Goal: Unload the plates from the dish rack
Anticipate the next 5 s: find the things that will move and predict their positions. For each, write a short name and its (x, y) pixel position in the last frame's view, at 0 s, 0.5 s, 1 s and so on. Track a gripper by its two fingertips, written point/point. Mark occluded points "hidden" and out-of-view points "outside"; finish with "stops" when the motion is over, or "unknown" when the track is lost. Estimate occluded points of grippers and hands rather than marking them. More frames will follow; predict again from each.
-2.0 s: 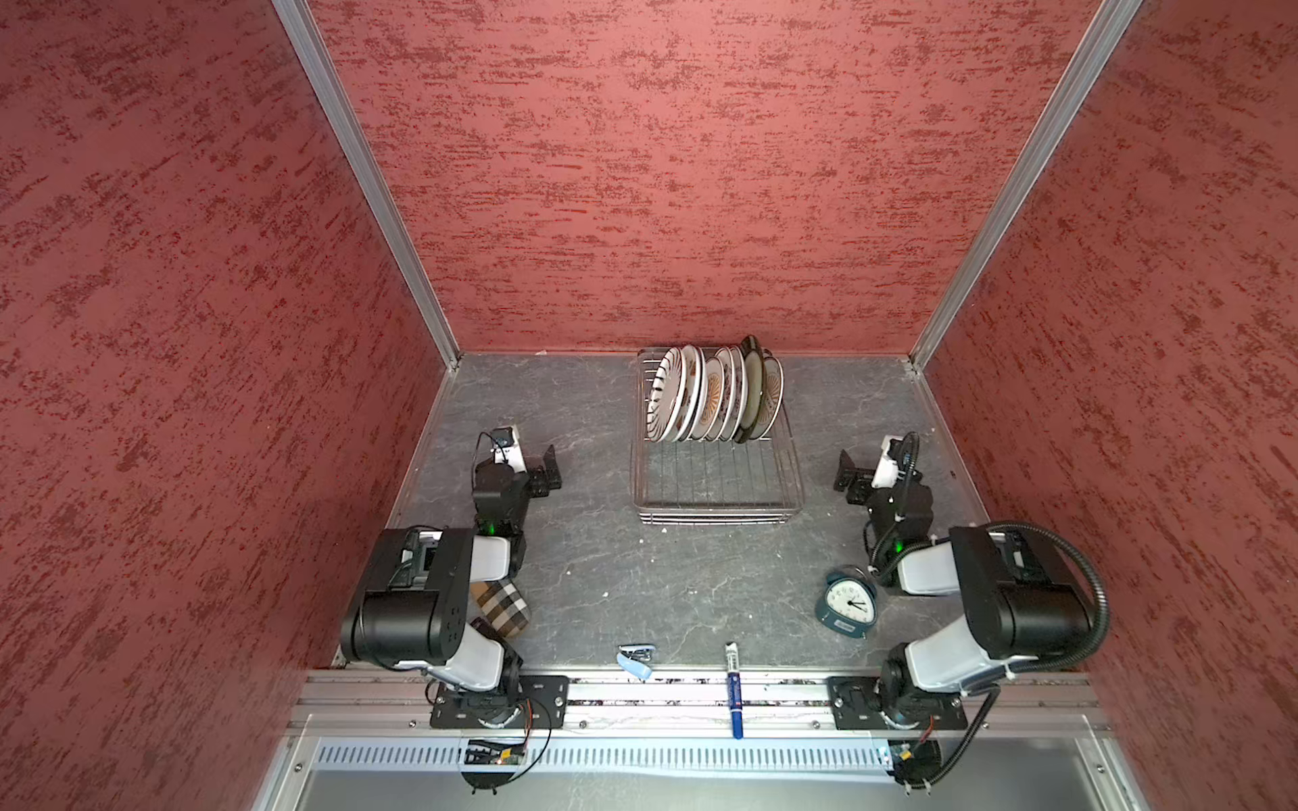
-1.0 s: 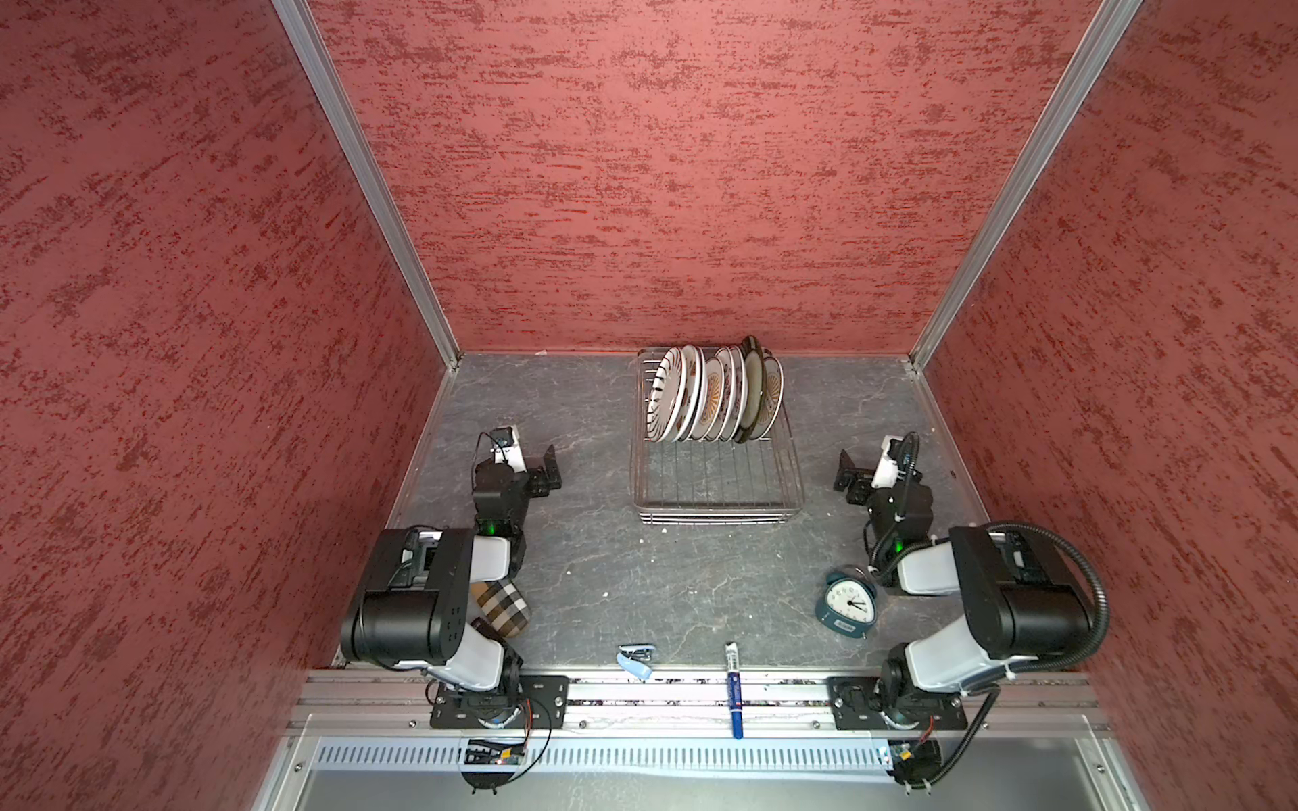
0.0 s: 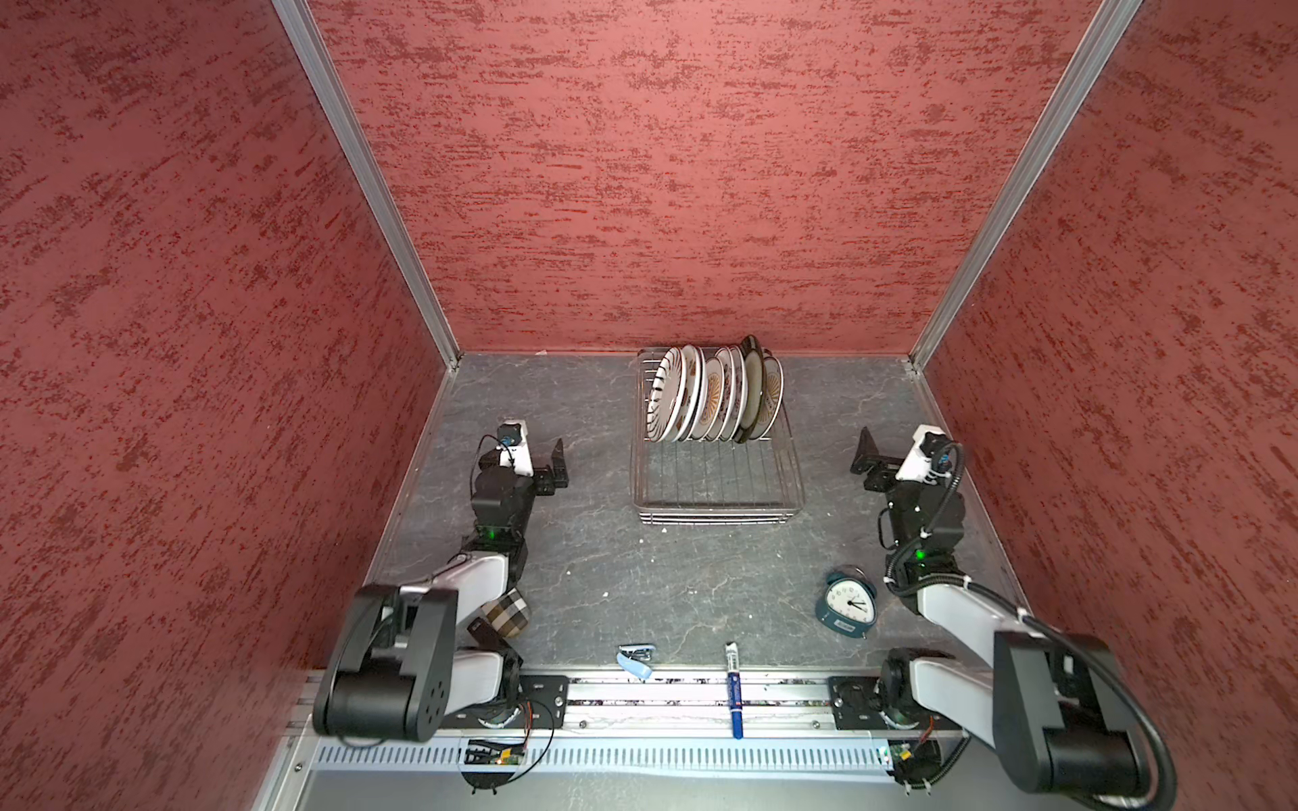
robot's left gripper: (509, 441)/(559, 441) (517, 421)/(558, 416) (559, 415)/(586, 411) (598, 405)/(627, 404) (616, 413)/(644, 413) (648, 416)/(678, 417) stops
robot's right gripper: (865, 429)/(918, 437) (865, 409)/(901, 419) (811, 375)/(838, 382) (729, 350)/(767, 354) (718, 360)/(749, 360) (760, 358)/(777, 359) (759, 369)/(767, 370) (767, 369)/(771, 370) (767, 366)/(772, 365) (766, 355)/(770, 354) (784, 347)/(788, 347)

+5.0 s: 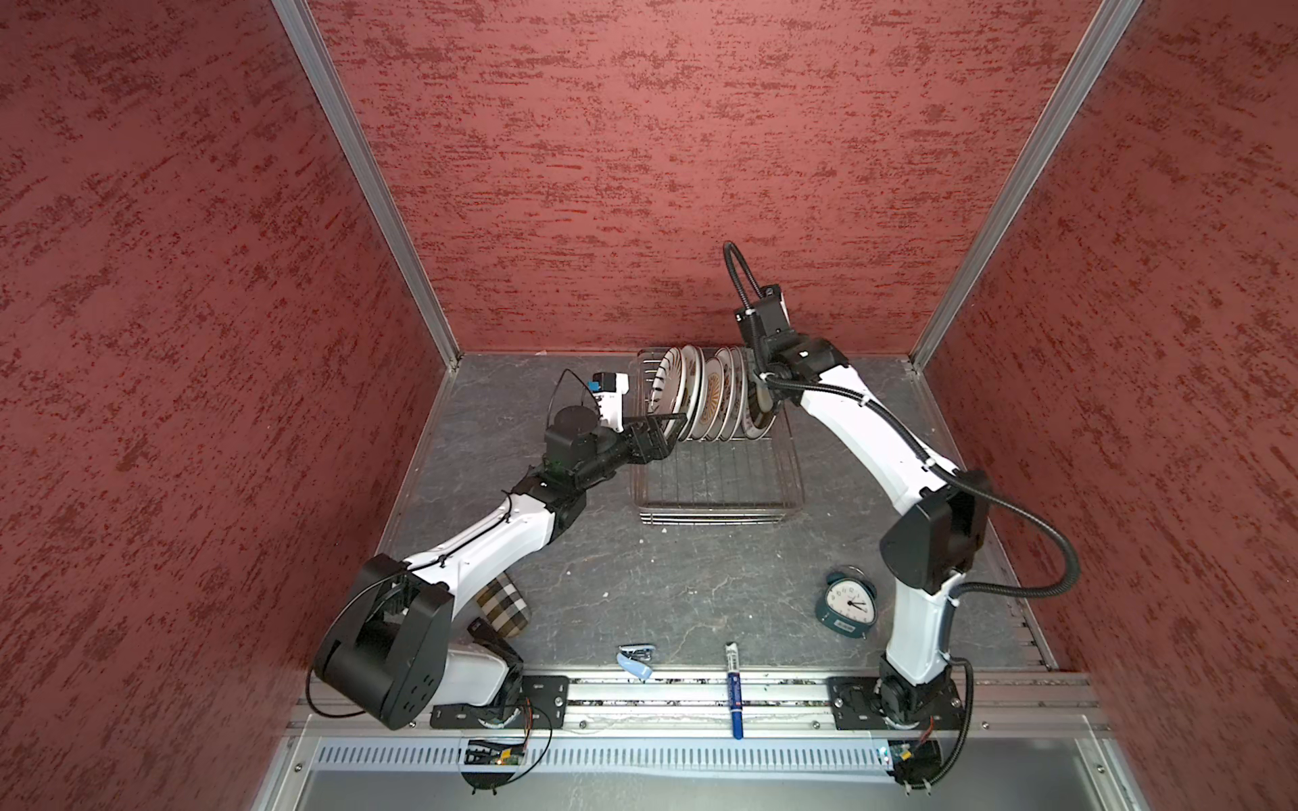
cream plate with dark patterned rim: (760, 371) (801, 375) (777, 422) (738, 456) (729, 464) (724, 465) (720, 468) (716, 470) (681, 460) (621, 440) (573, 448)
robot's left gripper: (652, 418)/(685, 417) (651, 415)/(687, 416) (636, 457)/(669, 464) (634, 483)/(660, 480) (669, 478)/(690, 471) (676, 476)/(682, 474) (682, 472)/(685, 470) (669, 475)/(671, 474) (637, 470)/(638, 469) (578, 460)/(579, 458) (525, 471)/(525, 469)
robot's right gripper: (784, 347)/(788, 347) (832, 359)/(837, 359) (817, 414)/(821, 415) (776, 452)/(777, 452) (773, 459)/(774, 461) (768, 461)/(769, 462) (769, 461)/(770, 462) (759, 453)/(768, 464) (755, 452)/(771, 461) (730, 447)/(761, 439) (661, 455)/(700, 436)

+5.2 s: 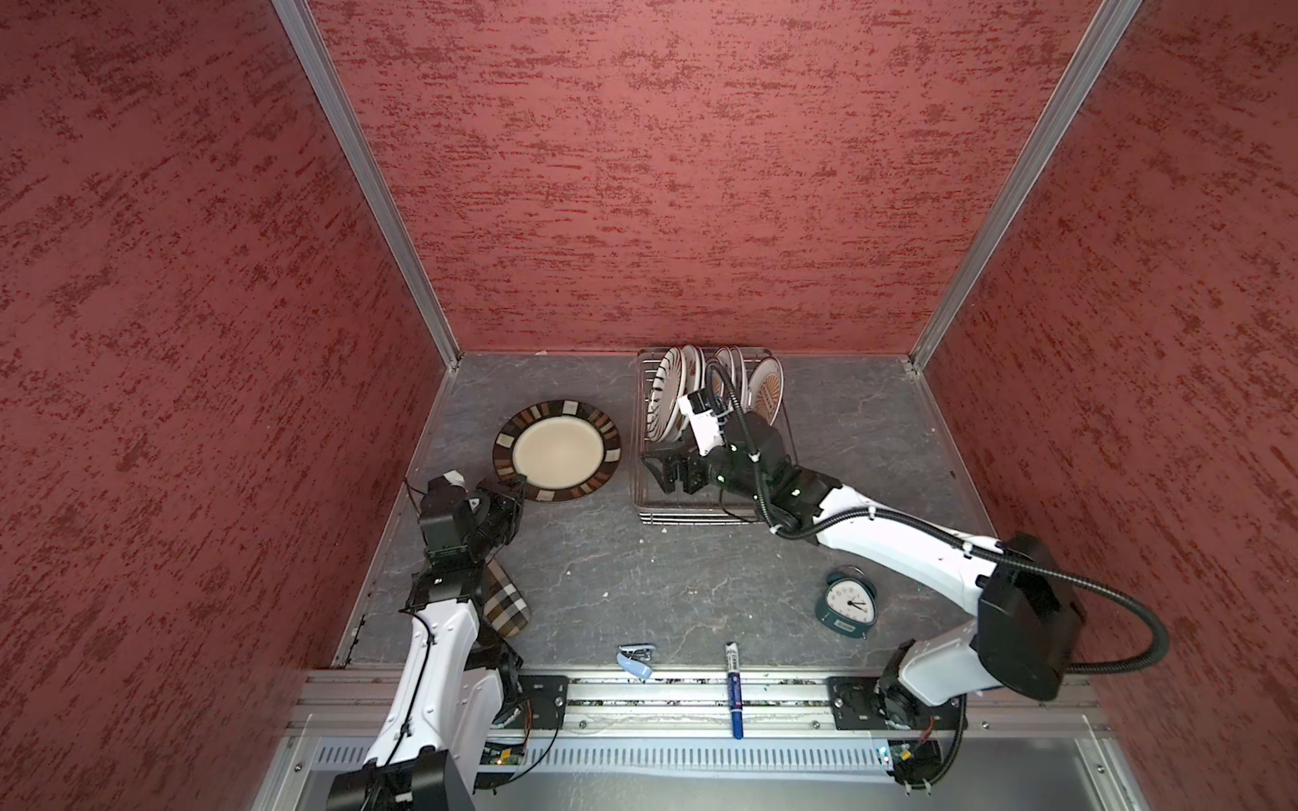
robot's left gripper: (523, 478)/(524, 476) (519, 486)/(520, 484) (523, 492)/(524, 489) (530, 480)/(531, 478) (525, 483)/(528, 474) (519, 491)/(527, 471) (516, 502)/(529, 472) (511, 507)/(530, 465) (499, 489)/(524, 448) (513, 451)/(544, 425) (581, 411)/(608, 404)
robot's right gripper: (642, 456)/(681, 435) (608, 460)/(647, 439) (595, 462)/(634, 442) (594, 462)/(632, 444) (589, 464)/(626, 447) (588, 466)/(625, 448) (589, 465)/(626, 448) (592, 466)/(629, 448) (600, 461)/(637, 441) (657, 420)/(702, 407) (691, 372)/(740, 372)

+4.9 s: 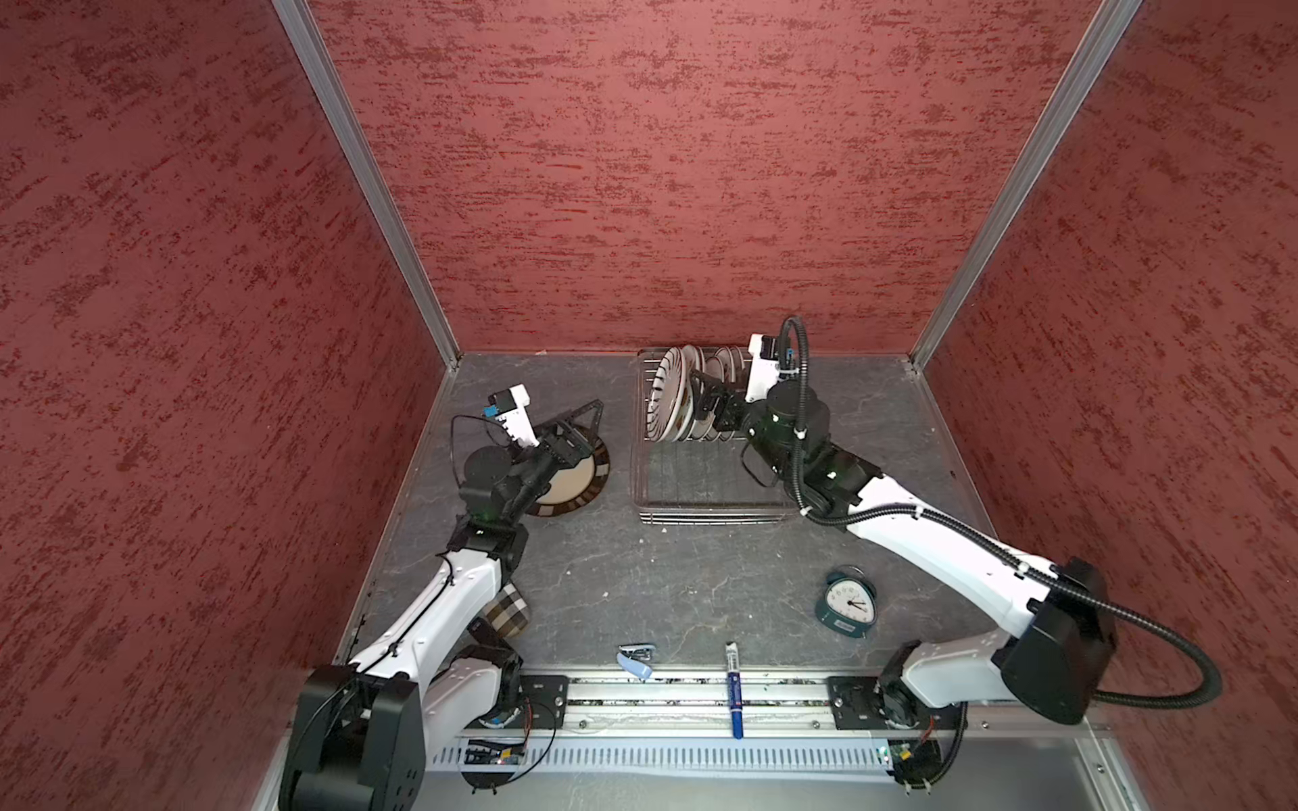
white plate with dark radial stripes: (665, 393) (665, 393) (665, 393) (665, 393) (665, 393) (665, 393) hidden hidden (663, 393) (694, 406) (726, 414)
robot's left gripper: (574, 411)/(600, 404) (577, 410)/(608, 403) (586, 420)/(615, 410) (582, 417)/(610, 405) (583, 417)/(610, 405) (582, 418)/(609, 405) (584, 423)/(612, 408) (579, 420)/(605, 404) (577, 420)/(602, 405) (586, 416)/(606, 407) (636, 426)/(658, 424)
robot's right gripper: (692, 373)/(741, 373) (671, 361)/(713, 360) (673, 346)/(692, 347) (680, 364)/(693, 364) (679, 364)/(691, 363) (680, 363)/(686, 362) (676, 359)/(682, 358) (677, 352)/(682, 351) (693, 353)/(699, 352) (744, 375)/(749, 376) (773, 396)/(775, 398)

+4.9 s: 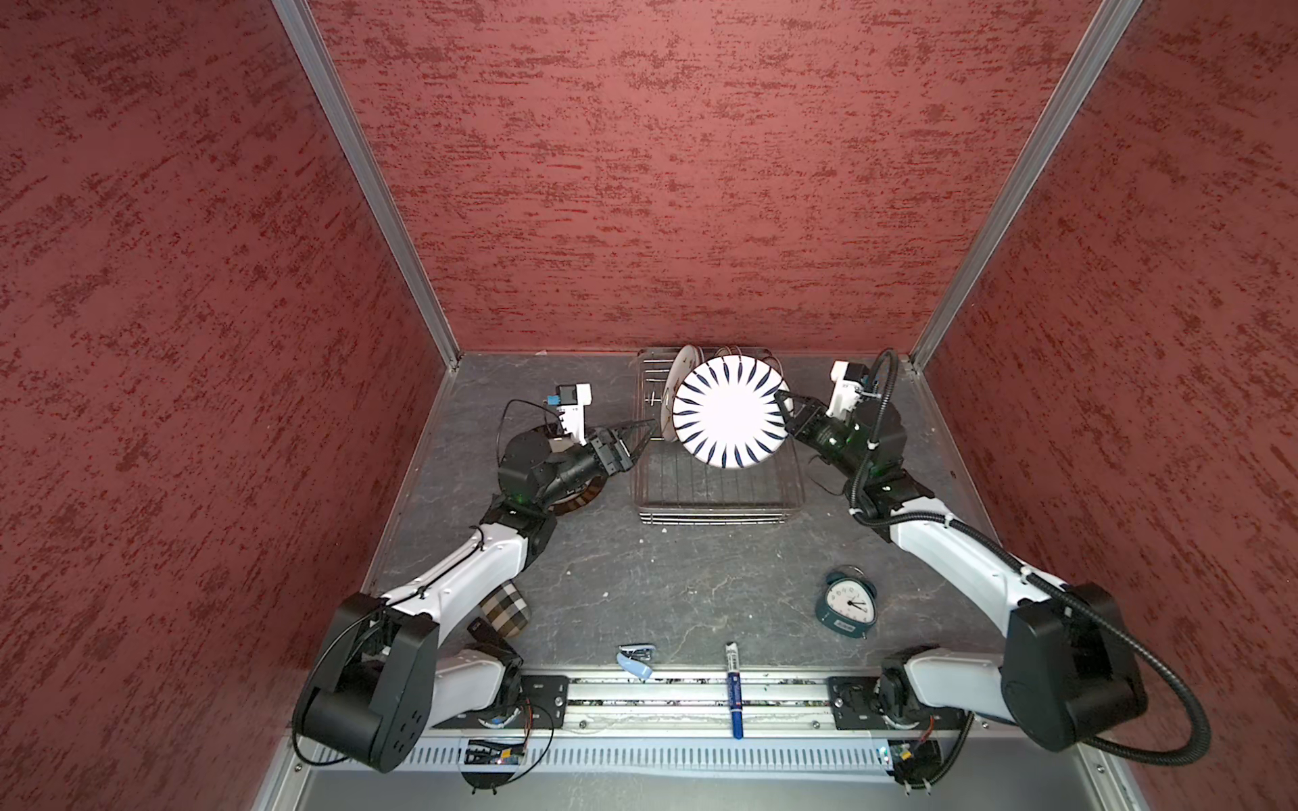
white plate with dark radial stripes: (730, 412) (716, 420) (710, 425) (705, 424) (692, 423) (652, 419) (594, 421) (560, 439) (555, 460) (549, 469) (546, 470)
robot's left gripper: (633, 423)/(654, 423) (664, 426)/(676, 424) (663, 433)/(668, 431) (664, 430)/(666, 428) (653, 434)/(655, 432) (606, 426)/(608, 423) (553, 440)/(554, 437) (525, 467)/(526, 464) (522, 483)/(523, 479) stops
robot's right gripper: (775, 392)/(778, 394) (761, 397)/(762, 398) (749, 401)/(751, 403) (745, 401)/(752, 403) (720, 398)/(747, 404) (708, 399)/(738, 401) (664, 399)/(696, 380) (617, 412)/(653, 386) (597, 424)/(631, 401) stops

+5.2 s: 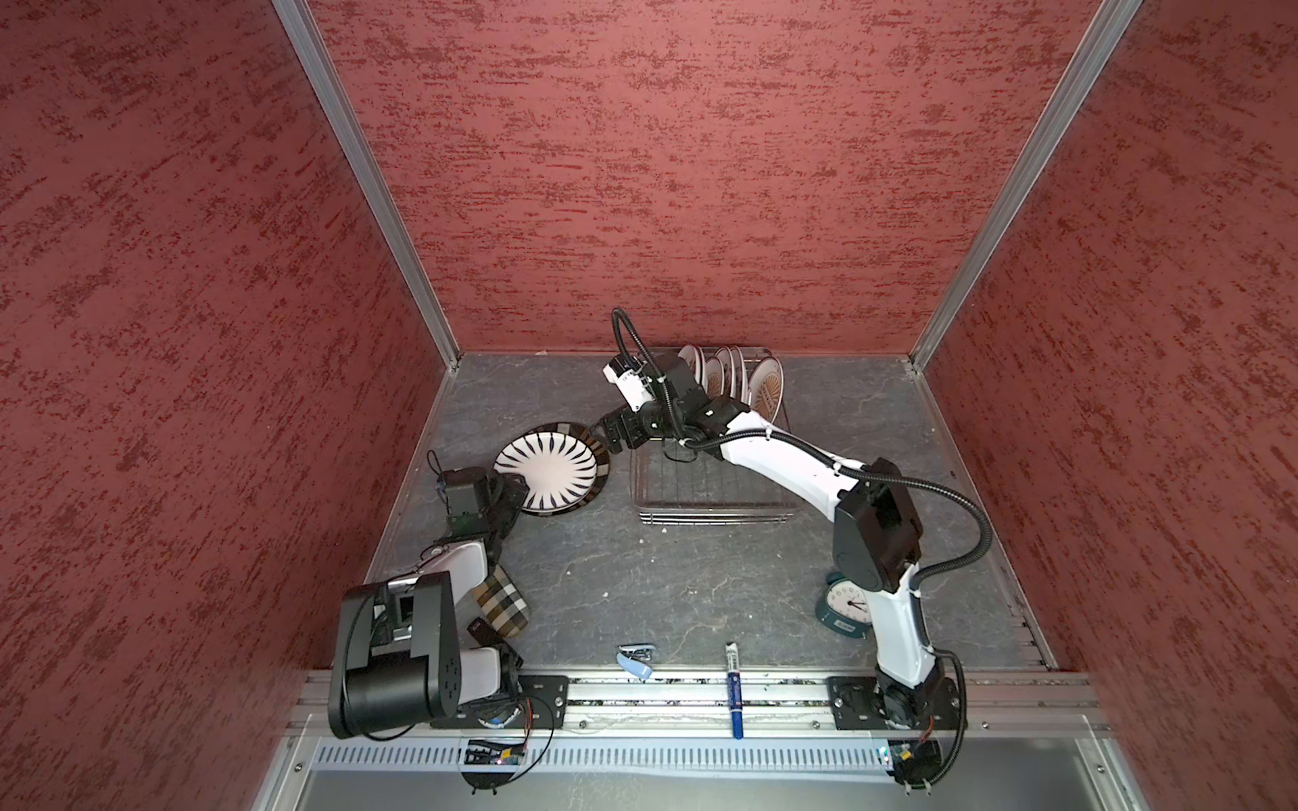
robot's left gripper: (514, 494)/(523, 475) (505, 499)/(528, 465) (498, 492)/(526, 454) (505, 451)/(540, 425) (577, 427)/(606, 421) (599, 421)/(627, 417) (592, 423)/(622, 416) stops
robot's right gripper: (593, 429)/(627, 407) (593, 432)/(627, 411) (600, 424)/(636, 403) (636, 360)/(682, 349) (670, 342)/(692, 341) (687, 362)/(705, 361) stops

